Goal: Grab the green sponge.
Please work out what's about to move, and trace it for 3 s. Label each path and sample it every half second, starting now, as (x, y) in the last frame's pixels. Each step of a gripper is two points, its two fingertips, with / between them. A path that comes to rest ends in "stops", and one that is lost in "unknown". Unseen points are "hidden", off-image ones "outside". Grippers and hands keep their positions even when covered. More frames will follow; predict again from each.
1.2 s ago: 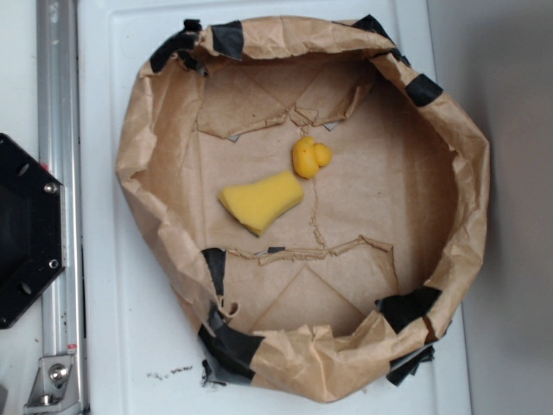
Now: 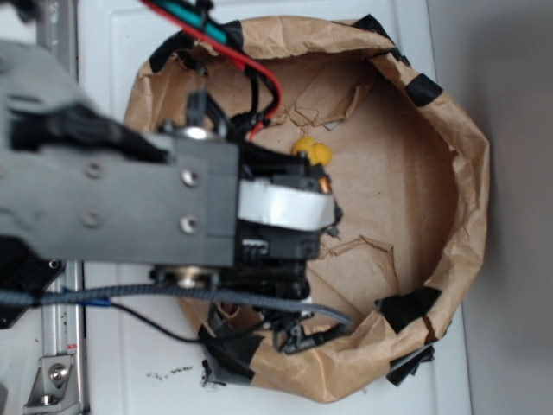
yellow-green sponge: hidden hidden (260, 201) (261, 195) (265, 189) (273, 188) hidden
black robot gripper: (226, 163)/(252, 261) (251, 167)/(275, 251) (266, 162)/(289, 240) (260, 166)/(279, 223) (261, 171)/(275, 209) (288, 175)/(303, 217) (344, 188)/(361, 242)

